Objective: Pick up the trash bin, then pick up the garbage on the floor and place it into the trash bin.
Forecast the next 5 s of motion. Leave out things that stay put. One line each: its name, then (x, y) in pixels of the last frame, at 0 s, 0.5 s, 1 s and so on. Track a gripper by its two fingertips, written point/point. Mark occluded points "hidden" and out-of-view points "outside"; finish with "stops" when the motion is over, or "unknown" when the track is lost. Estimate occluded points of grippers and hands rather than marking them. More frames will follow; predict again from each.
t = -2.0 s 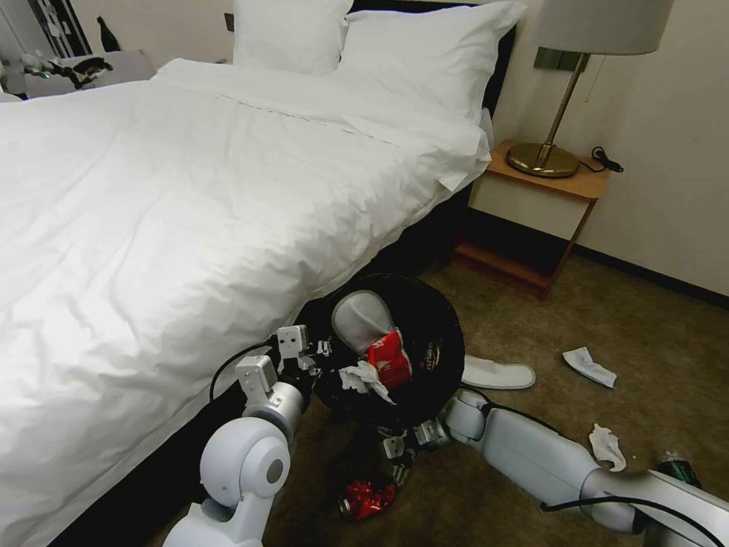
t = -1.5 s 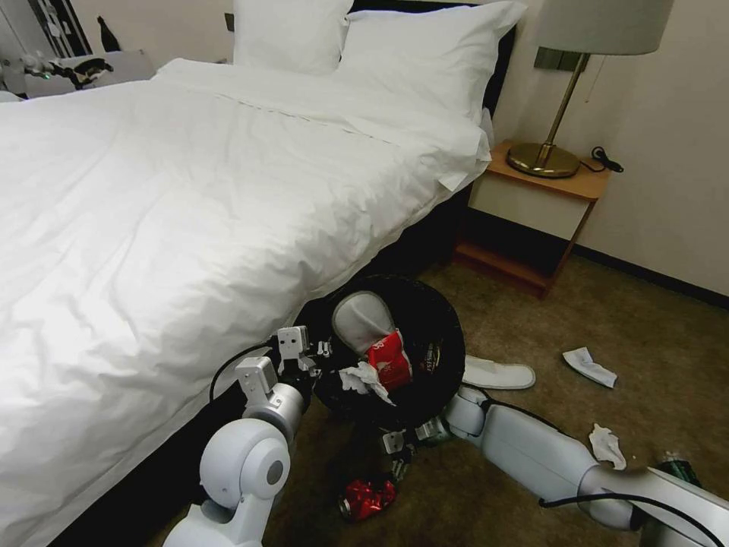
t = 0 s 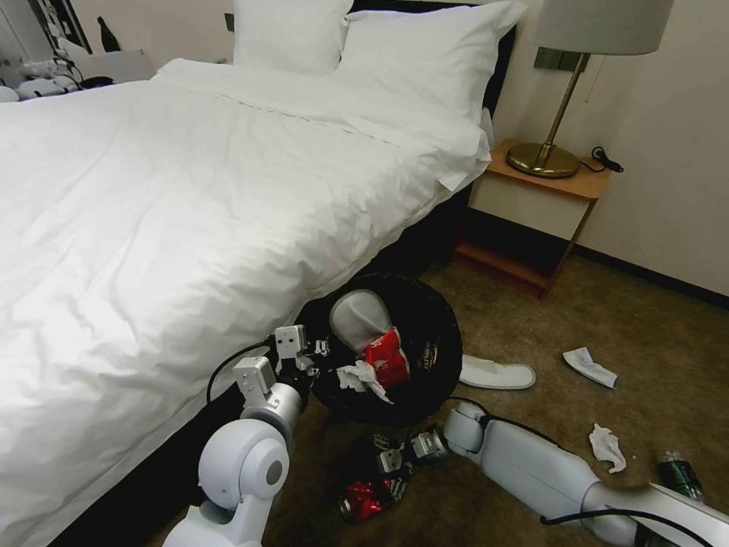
black trash bin: (384, 350) (383, 350) (381, 350) (380, 351) (379, 351) (379, 351) (378, 350) (378, 350) (375, 348) (373, 347) (367, 347)
crushed red soda can: (368, 499) (368, 499) (368, 499) (368, 499) (368, 499) (367, 500) (366, 503) (367, 498) (372, 479) (378, 466) (402, 460)
white slipper: (364, 327) (363, 327) (362, 327) (360, 328) (359, 328) (359, 328) (358, 328) (358, 327) (355, 327) (352, 326) (347, 325)
flattened red paper cup: (386, 359) (385, 359) (384, 359) (382, 360) (382, 360) (382, 360) (382, 359) (381, 359) (379, 357) (376, 356) (371, 355)
white paper wad: (362, 379) (361, 379) (360, 380) (358, 381) (358, 382) (358, 382) (358, 381) (357, 380) (354, 379) (352, 378) (347, 376)
robot's left gripper: (327, 331)/(328, 331) (326, 331)/(326, 331) (324, 331)/(325, 331) (324, 332)/(324, 332) (323, 333)/(323, 333) (322, 333)/(322, 333) (321, 331)/(322, 331) (321, 332)/(321, 332) (320, 331)/(320, 331) (319, 331)/(319, 331) (310, 328)/(310, 328)
robot's right gripper: (362, 452)/(374, 497) (356, 459)/(370, 504) (358, 472)/(372, 519) (359, 470)/(373, 517) (357, 473)/(370, 519) (358, 476)/(371, 520) (363, 484)/(372, 519) (363, 483)/(373, 518) (360, 459)/(366, 485) (363, 438)/(368, 464) (396, 457)/(400, 483)

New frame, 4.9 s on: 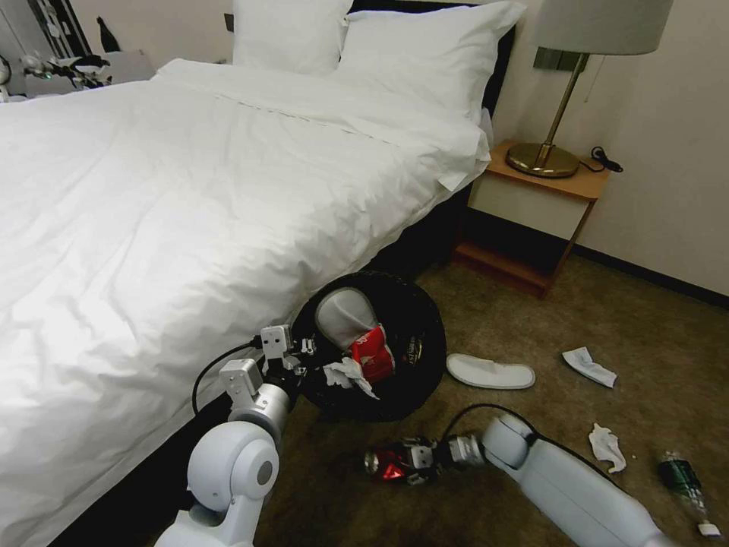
black trash bin: (369, 346) (360, 348) (362, 356) (385, 378) (408, 401) (411, 421) (414, 411) (409, 401) stops
crushed red soda can: (391, 463) (448, 451) (522, 387) (505, 351) (488, 315) (452, 328) (439, 337) (447, 321) (439, 334) (428, 357) (426, 379)
white slipper: (349, 325) (339, 326) (342, 334) (365, 356) (388, 377) (398, 392) (401, 382) (394, 381) stops
flattened red paper cup: (372, 354) (363, 356) (364, 364) (388, 389) (412, 415) (410, 432) (428, 415) (422, 413) (421, 411) (423, 409) (420, 414)
white paper wad: (349, 376) (339, 377) (342, 385) (362, 408) (383, 431) (381, 441) (399, 427) (398, 426) (399, 424) (402, 423) (399, 429)
robot's left gripper: (313, 328)/(313, 328) (304, 331)/(304, 331) (307, 339)/(308, 339) (325, 364)/(325, 364) (356, 382)/(356, 382) (364, 379)/(364, 379) (367, 376)/(367, 376) (358, 378)/(358, 378) (360, 373)/(360, 373) (363, 373)/(363, 373) (361, 379)/(362, 379)
robot's right gripper: (388, 454)/(392, 480) (443, 442)/(439, 467) (527, 374)/(508, 388) (571, 312)/(544, 323) (500, 291)/(473, 307) (448, 317)/(424, 337) (439, 327)/(415, 347) (453, 303)/(428, 323) (434, 329)/(411, 351) (433, 337)/(409, 360) (444, 332)/(402, 372)

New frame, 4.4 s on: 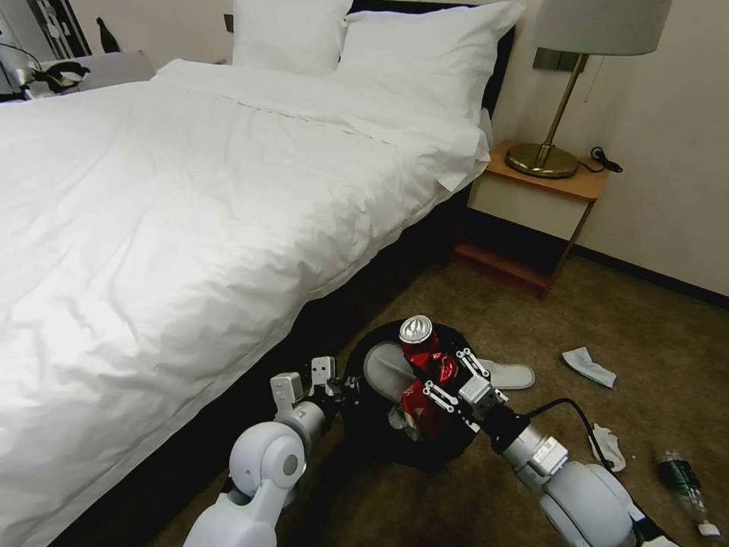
black trash bin: (411, 394) (410, 400) (410, 405) (409, 410) (398, 398) (386, 385) stops
crushed red soda can: (428, 352) (427, 375) (425, 397) (424, 419) (413, 404) (403, 388) (397, 380) (397, 384) stops
crumpled white tissue: (607, 448) (607, 448) (607, 448) (607, 448) (607, 448) (607, 448) (598, 444) (577, 433) (545, 418) (474, 383) (463, 377)
white slipper: (394, 376) (393, 381) (391, 387) (390, 392) (379, 377) (369, 361) (364, 353) stops
flattened red paper cup: (424, 408) (421, 413) (418, 419) (415, 424) (403, 408) (391, 392) (384, 384) stops
white paper wad: (402, 422) (400, 428) (398, 435) (395, 441) (383, 422) (372, 403) (364, 392) stops
robot's left gripper: (362, 373)/(362, 373) (362, 377)/(362, 377) (361, 383)/(361, 383) (356, 390)/(356, 390) (346, 377)/(346, 376) (330, 356)/(330, 356) stops
robot's right gripper: (431, 338)/(408, 359) (443, 332)/(402, 372) (444, 331)/(401, 371) (452, 312)/(407, 354) (533, 271)/(471, 299) (579, 339)/(517, 336) (569, 370)/(511, 362) (567, 362)/(507, 356) (563, 361)/(503, 355) (556, 360)/(498, 352) (552, 357)/(493, 352)

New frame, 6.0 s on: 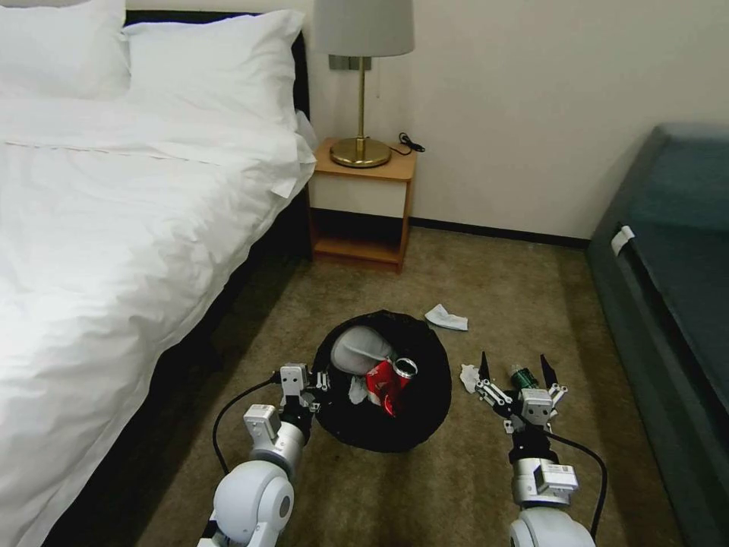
crumpled white tissue: (472, 379) (471, 381) (470, 393) (473, 419) stops
robot's right gripper: (541, 358)/(484, 356) (534, 361)/(477, 360) (532, 362)/(475, 362) (537, 359)/(479, 361) (538, 371)/(481, 375) (541, 361)/(486, 364) (540, 363)/(485, 367) (535, 359)/(479, 364) (521, 367)/(468, 373) (516, 373)/(468, 378) (507, 390)/(465, 391)

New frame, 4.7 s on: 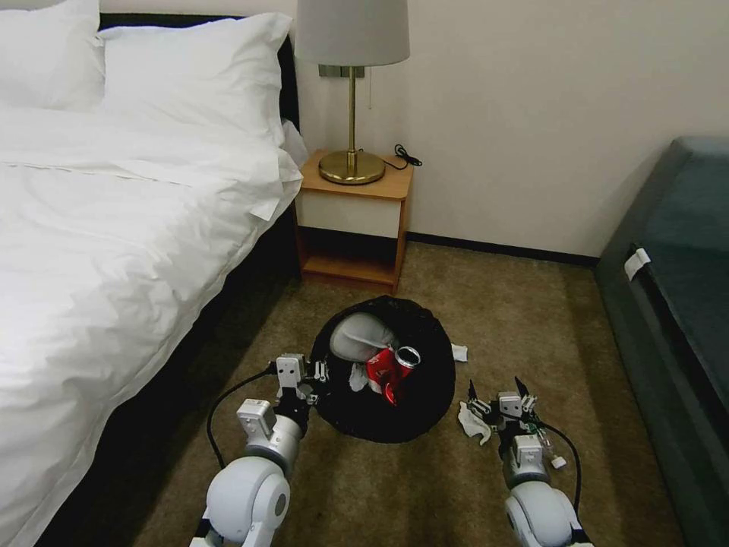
robot's right gripper: (516, 380)/(471, 382) (503, 391)/(461, 391) (485, 381)/(446, 383) (487, 398)/(450, 398) (491, 411)/(454, 410) (484, 422)/(447, 420) (484, 421)/(451, 421) (478, 419)/(464, 418) (475, 417)/(474, 417) (493, 415)/(478, 414) (501, 423)/(467, 421)

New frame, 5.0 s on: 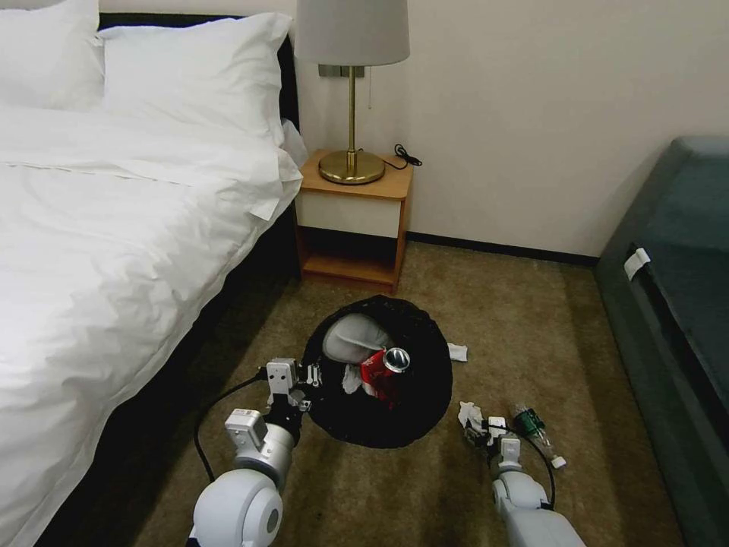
black trash bin: (377, 372) (377, 373) (377, 372) (379, 372) (379, 374) (379, 379) (378, 383) (380, 399) (390, 425) (400, 435) (404, 435)
crushed red soda can: (390, 376) (390, 378) (390, 376) (391, 376) (391, 379) (390, 383) (390, 387) (392, 406) (402, 436) (415, 448) (419, 447)
crumpled white tissue: (474, 422) (474, 422) (473, 422) (477, 422) (482, 410) (488, 391) (494, 372) (496, 325) (468, 309) (425, 346) (404, 377)
white slipper: (358, 342) (357, 343) (357, 342) (358, 342) (359, 345) (360, 350) (360, 354) (362, 374) (372, 403) (385, 411) (390, 410)
flattened red paper cup: (377, 375) (376, 376) (377, 375) (378, 375) (378, 378) (378, 383) (378, 387) (380, 405) (391, 434) (403, 444) (408, 442)
white paper wad: (354, 379) (353, 381) (353, 379) (354, 379) (355, 382) (356, 387) (357, 392) (361, 414) (371, 448) (382, 456) (387, 455)
robot's left gripper: (319, 348)/(319, 348) (318, 349)/(318, 349) (319, 347)/(319, 347) (319, 347)/(319, 347) (320, 348)/(321, 348) (321, 351)/(321, 351) (322, 358)/(322, 358) (326, 377)/(327, 377) (337, 401)/(337, 401) (350, 407)/(350, 407) (356, 406)/(356, 406)
robot's right gripper: (501, 423)/(467, 421) (500, 420)/(464, 418) (487, 425)/(471, 424) (483, 425)/(483, 425) (484, 421)/(484, 421) (492, 402)/(492, 402) (499, 376)/(498, 376) (500, 330)/(499, 330) (479, 314)/(478, 314) (434, 351)/(433, 352) (414, 381)/(414, 381)

